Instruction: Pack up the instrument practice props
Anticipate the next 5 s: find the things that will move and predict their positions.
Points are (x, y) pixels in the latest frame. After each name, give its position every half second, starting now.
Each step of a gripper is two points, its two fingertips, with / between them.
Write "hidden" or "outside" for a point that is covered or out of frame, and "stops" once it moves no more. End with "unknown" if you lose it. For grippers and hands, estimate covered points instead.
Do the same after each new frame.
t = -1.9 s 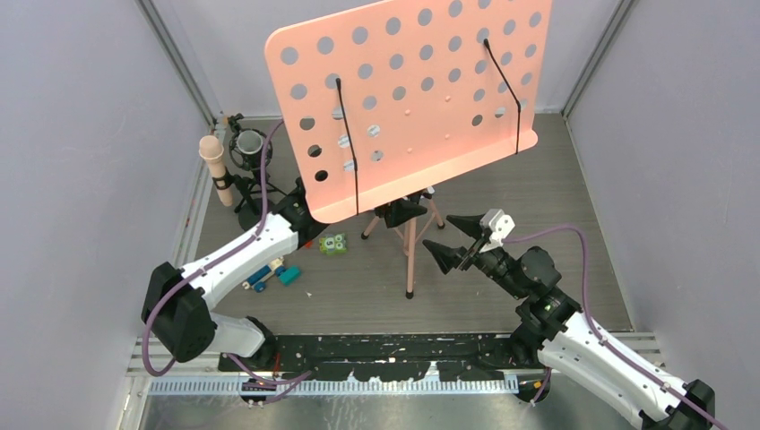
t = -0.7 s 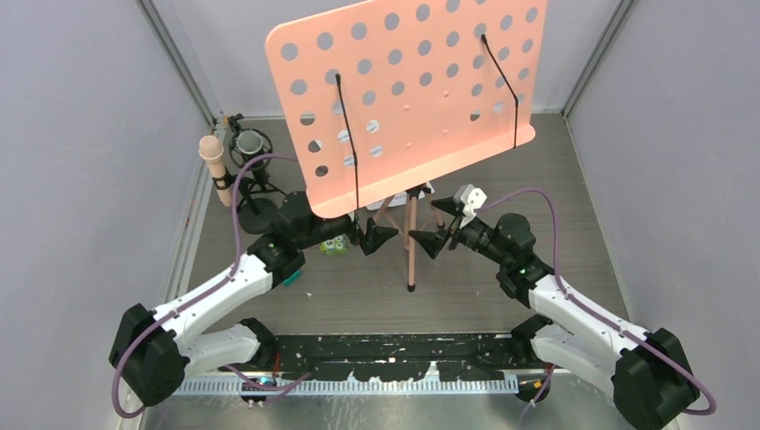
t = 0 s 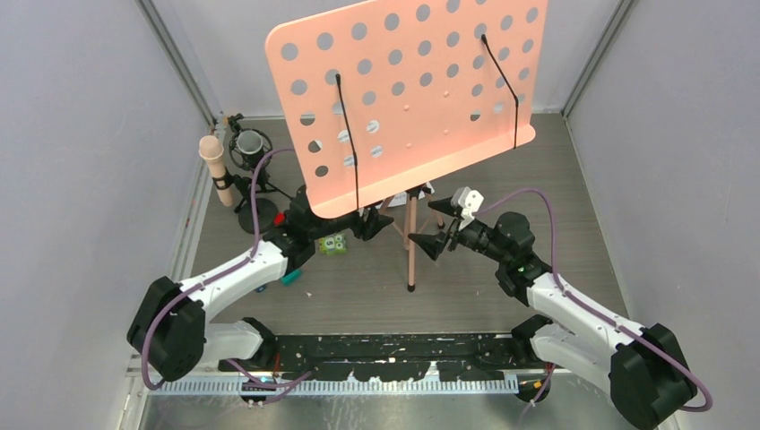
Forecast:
pink perforated music stand: (407, 119) (408, 119) (410, 119) (413, 121) (411, 121) (412, 124) (413, 126) (412, 126) (411, 124) (407, 123) (426, 114)
robot's left gripper: (382, 202)/(392, 218) (391, 199)/(398, 212) (393, 202)/(396, 207) (400, 204)/(402, 209) (405, 210)/(406, 215) (405, 210)/(407, 215) (405, 211)/(406, 215) (405, 211)/(406, 216) (404, 211)/(406, 215) (399, 196)/(409, 221) (394, 215)/(401, 233)
robot's right gripper: (410, 234)/(428, 204) (405, 244)/(417, 222) (400, 234)/(404, 228) (402, 231)/(405, 228) (401, 229)/(404, 225) (400, 244)/(414, 218) (406, 238)/(429, 211) (400, 230)/(422, 204) (397, 222)/(407, 208) (398, 223)/(409, 208) (403, 219)/(415, 207)

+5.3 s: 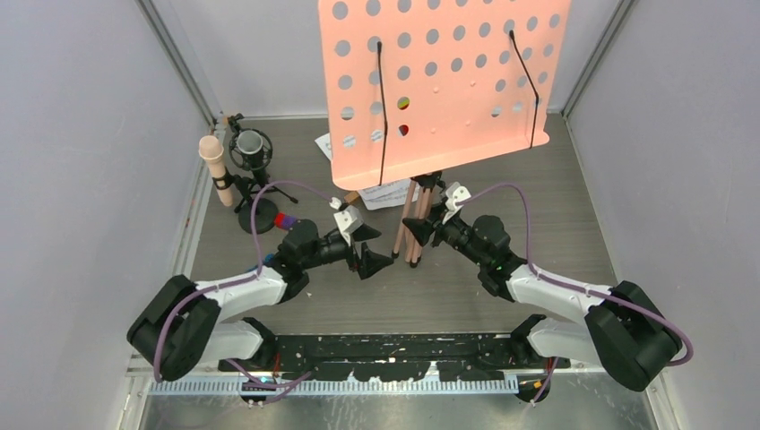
pink perforated music stand: (438, 107) (442, 107) (454, 105) (490, 113) (539, 132) (532, 143) (504, 177) (501, 176) (500, 173) (500, 173) (498, 180)
robot's left gripper: (381, 234)/(393, 259) (402, 233)/(419, 261) (413, 236)/(428, 252) (418, 242)/(431, 260) (421, 252)/(431, 269) (420, 254)/(430, 268) (421, 249)/(433, 259) (422, 241)/(434, 249) (426, 244)/(438, 251) (422, 242)/(434, 248) (418, 220)/(441, 234)
robot's right gripper: (404, 219)/(416, 208) (401, 221)/(414, 212) (401, 223)/(415, 216) (414, 224)/(428, 220) (431, 230)/(445, 234) (433, 227)/(449, 234) (443, 224)/(457, 235) (441, 216)/(456, 225) (446, 218)/(464, 228) (472, 202)/(496, 216) (485, 224)/(509, 238)

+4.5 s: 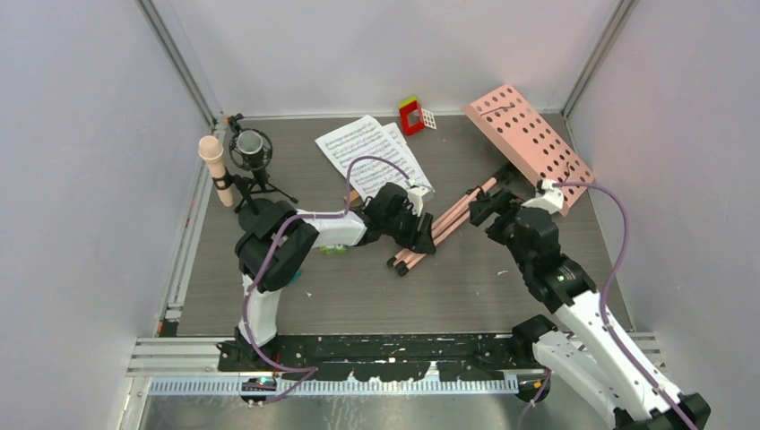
beige handheld microphone: (217, 170) (217, 170) (217, 170) (217, 170) (217, 170) (217, 170) (212, 168) (206, 166) (200, 164) (190, 172) (185, 182)
black round-base microphone stand: (247, 204) (247, 204) (247, 204) (247, 204) (247, 204) (247, 204) (245, 204) (244, 203) (242, 202) (237, 209) (236, 219)
robot's left gripper: (422, 241)/(434, 248) (418, 219)/(441, 233) (381, 194)/(413, 207) (313, 217)/(350, 222) (255, 239)/(294, 228) (242, 225)/(274, 207) (234, 208)/(261, 193) (223, 204)/(247, 188) (227, 194)/(238, 186) (228, 195)/(231, 193) (225, 216)/(230, 213)
robot's right gripper: (473, 204)/(497, 217) (486, 225)/(509, 239) (483, 226)/(514, 246) (477, 230)/(507, 248) (485, 234)/(513, 253) (484, 235)/(511, 254) (483, 237)/(510, 255) stops

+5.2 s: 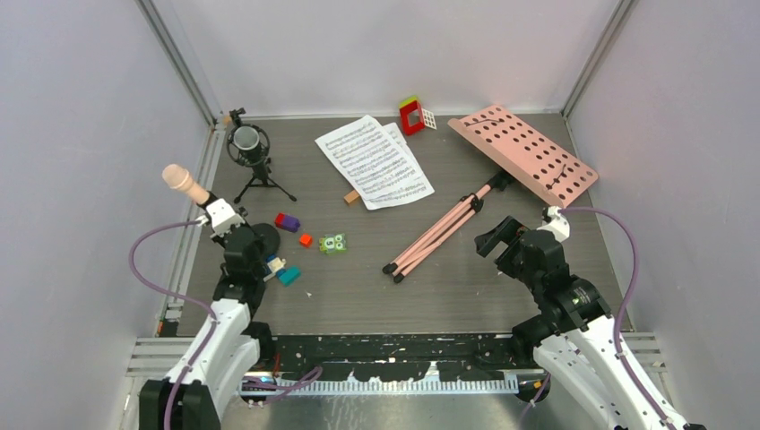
beige handheld microphone: (192, 190) (245, 190) (308, 204) (364, 229) (372, 233) (367, 233) (367, 234) stops
black round-base microphone stand: (245, 228) (285, 237) (326, 253) (358, 273) stops
robot's left gripper: (234, 223)/(239, 220) (271, 225)/(276, 224) (321, 239)/(325, 242) (357, 259)/(359, 263) (363, 266)/(366, 272) (343, 251)/(359, 274) (334, 250)/(354, 273) (326, 244)/(348, 268) (345, 243)/(363, 271) (355, 245)/(366, 260) (356, 254)/(360, 260)

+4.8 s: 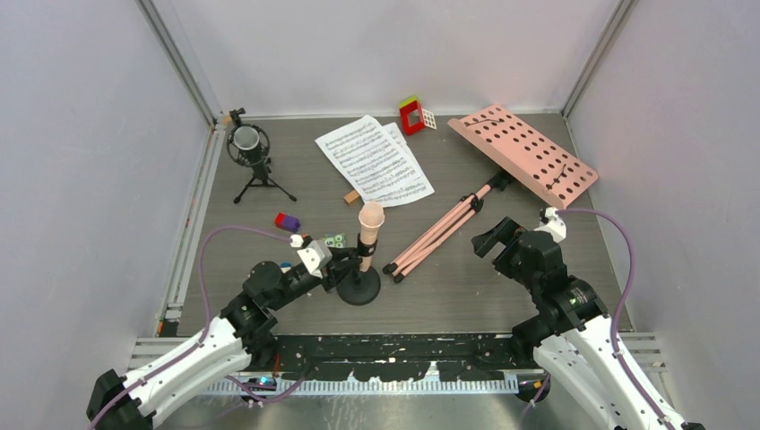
beige handheld microphone: (369, 235) (375, 241) (380, 240) (371, 240) (368, 237) (367, 230) (366, 224) (365, 218) (365, 211) (364, 200) (393, 166)
black round-base microphone stand: (360, 276) (361, 279) (361, 279) (360, 279) (358, 278) (360, 271) (363, 265) (366, 259) stops
robot's left gripper: (356, 251)/(360, 257) (362, 257)/(365, 263) (365, 256)/(368, 262) (358, 257)/(362, 264) (356, 255)/(360, 261) (358, 248)/(363, 253) (359, 240)/(364, 245) (365, 235)/(369, 241) stops
robot's right gripper: (474, 240)/(502, 258) (440, 228)/(459, 227) (382, 272)/(398, 241) (360, 235)/(383, 213) (354, 227)/(365, 216) (353, 225)/(366, 211) (352, 220)/(364, 205) (354, 217)/(366, 202) (355, 210)/(368, 195) (353, 202)/(366, 187) (362, 138)/(378, 120)

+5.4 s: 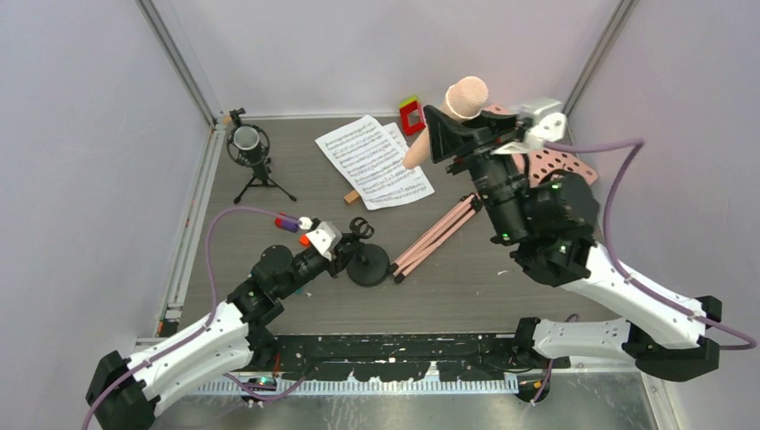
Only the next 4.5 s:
beige handheld microphone: (445, 121) (456, 192) (478, 249) (475, 269) (469, 268) stops
black round-base microphone stand: (367, 255) (353, 258) (347, 259) (347, 259) (347, 259) (350, 254) (368, 236) (401, 212) stops
robot's left gripper: (357, 237)/(362, 242) (343, 242)/(348, 247) (338, 241)/(344, 246) (337, 242)/(343, 246) (337, 242)/(343, 246) (339, 240)/(344, 245) (373, 206)/(378, 211) (412, 189)/(416, 194) (399, 186)/(422, 212) (349, 182)/(378, 207)
robot's right gripper: (424, 106)/(446, 99) (442, 160)/(459, 161) (483, 228)/(499, 232) (474, 249)/(489, 252) (460, 244)/(480, 250) (460, 237)/(492, 248) (472, 224)/(506, 238) (477, 227)/(511, 241) stops

